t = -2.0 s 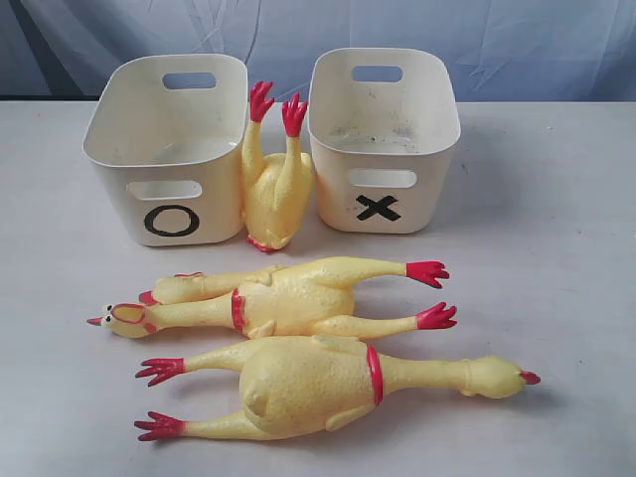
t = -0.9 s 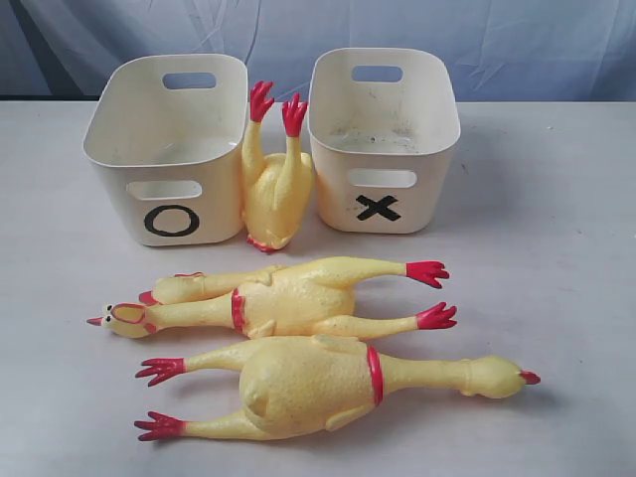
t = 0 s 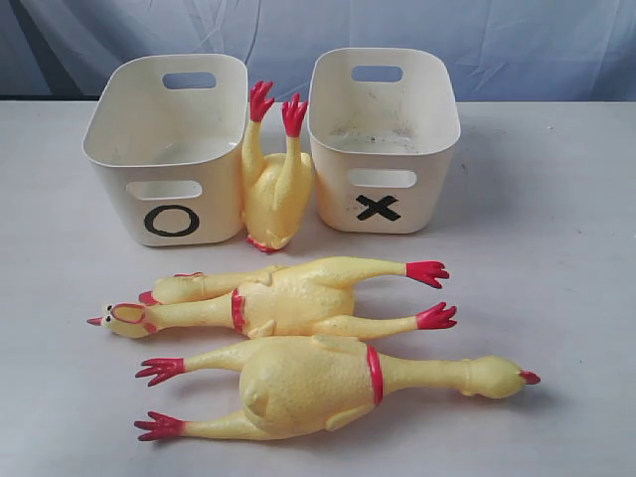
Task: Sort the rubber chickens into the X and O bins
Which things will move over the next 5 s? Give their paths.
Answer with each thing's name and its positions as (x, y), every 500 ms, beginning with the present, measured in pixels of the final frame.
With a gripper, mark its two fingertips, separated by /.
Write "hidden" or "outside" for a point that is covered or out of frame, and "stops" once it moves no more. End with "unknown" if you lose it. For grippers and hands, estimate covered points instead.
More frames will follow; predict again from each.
large yellow rubber chicken: (323, 388) (323, 388) (323, 388) (323, 388) (325, 392) (302, 409) (162, 390) (147, 307) (186, 333) (186, 335) (186, 342)
headless rubber chicken body: (275, 181) (275, 181) (275, 181) (275, 181) (275, 181) (275, 181) (275, 181) (277, 179) (280, 172) (280, 165) (278, 147)
robot's right gripper: outside outside (557, 154)/(559, 153) (335, 368)/(347, 291) (295, 432)/(295, 341) outside/(321, 423) (75, 399)/(88, 335) outside (110, 205)/(103, 164) (201, 401)/(146, 312) (227, 381)/(180, 332)

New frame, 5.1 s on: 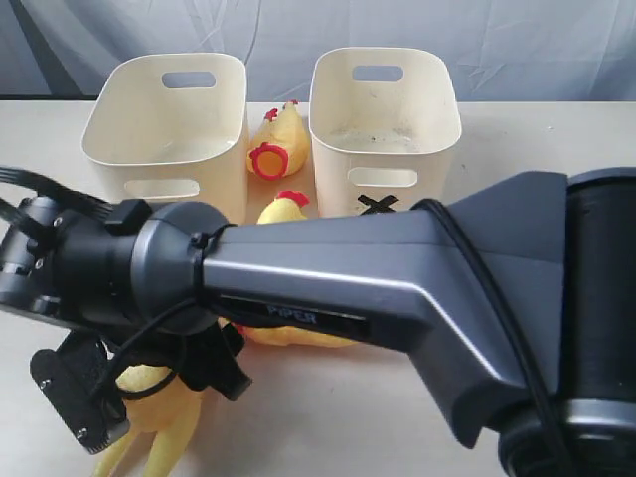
large yellow rubber chicken: (186, 343) (129, 338) hidden (134, 9) (131, 43) (149, 68) (149, 78) stops
large yellow rubber chicken: (286, 304) hidden hidden (286, 304) (286, 304) (286, 304) (286, 304) (286, 316) (265, 288) (207, 158) (144, 3)
robot's right gripper: (224, 384)/(178, 338) (137, 354)/(75, 293) outside outside (122, 82)/(176, 77) (119, 76)/(194, 67) (233, 203)/(258, 151) (298, 354)/(300, 280) (310, 401)/(313, 338) (280, 157)/(299, 68) outside

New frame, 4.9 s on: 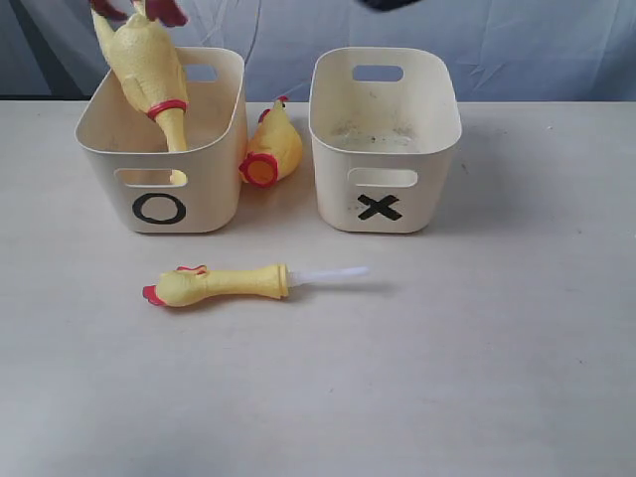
large yellow rubber chicken: (139, 2) (161, 8) (185, 51) (194, 67) stops
rubber chicken head with white tube: (241, 282) (241, 282) (241, 282) (241, 282) (241, 282) (217, 253) (156, 181) (292, 20) (336, 48) (358, 117) (365, 125)
robot's right gripper: outside outside (148, 56)/(210, 42) (153, 89)/(196, 42) (213, 282)/(232, 235) (242, 330)/(255, 295) (178, 300)/(186, 284) (279, 13)/(292, 2) (315, 64)/(329, 60) (310, 103)/(349, 85) (248, 192)/(253, 135)

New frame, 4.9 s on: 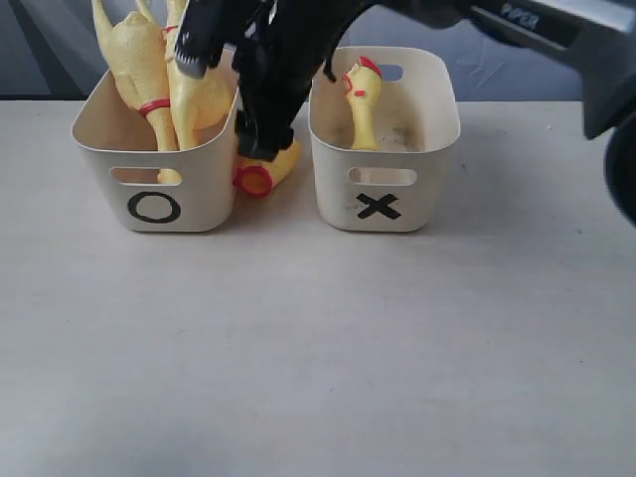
rubber chicken head with white tube: (365, 125) (365, 125) (365, 125) (373, 125) stops
headless rubber chicken body: (267, 152) (267, 152) (269, 152) (272, 110) (322, 52) (405, 28) (427, 89) (454, 112) stops
cream bin marked X: (383, 140) (383, 140) (383, 140) (396, 140) (403, 140) stops
robot's right gripper: (244, 175)/(254, 123) (254, 198)/(265, 143) (260, 201)/(269, 162) (297, 163)/(303, 135) outside outside (457, 28)/outside outside outside outside outside

